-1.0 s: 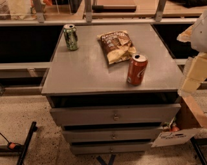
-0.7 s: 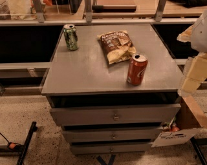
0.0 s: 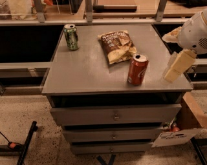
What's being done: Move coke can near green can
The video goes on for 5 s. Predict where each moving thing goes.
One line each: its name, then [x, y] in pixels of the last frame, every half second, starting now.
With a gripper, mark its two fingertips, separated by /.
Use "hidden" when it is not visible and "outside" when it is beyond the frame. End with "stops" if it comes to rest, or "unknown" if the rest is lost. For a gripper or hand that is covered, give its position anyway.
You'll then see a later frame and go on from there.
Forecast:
red coke can: [137, 69] [137, 69] [136, 69] [136, 69] [135, 70] [134, 55] [122, 45] [105, 38] [88, 30] [85, 35] [82, 39]
robot gripper: [166, 80]/[163, 38] [155, 80]/[154, 43] [144, 79]/[144, 47] [135, 77]/[137, 51] [131, 72]/[134, 56] [129, 57]/[132, 42] [116, 47]/[120, 33] [98, 39]/[101, 26] [80, 31]/[83, 19] [77, 35]/[81, 24] [74, 40]/[79, 29]

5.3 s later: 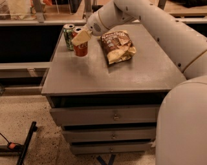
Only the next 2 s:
red coke can: [80, 42] [80, 41] [81, 41] [82, 41] [85, 43]
robot gripper: [73, 43]/[77, 33] [73, 42]/[77, 32] [73, 42]/[77, 32] [74, 43]/[78, 32] [74, 49]/[80, 33]

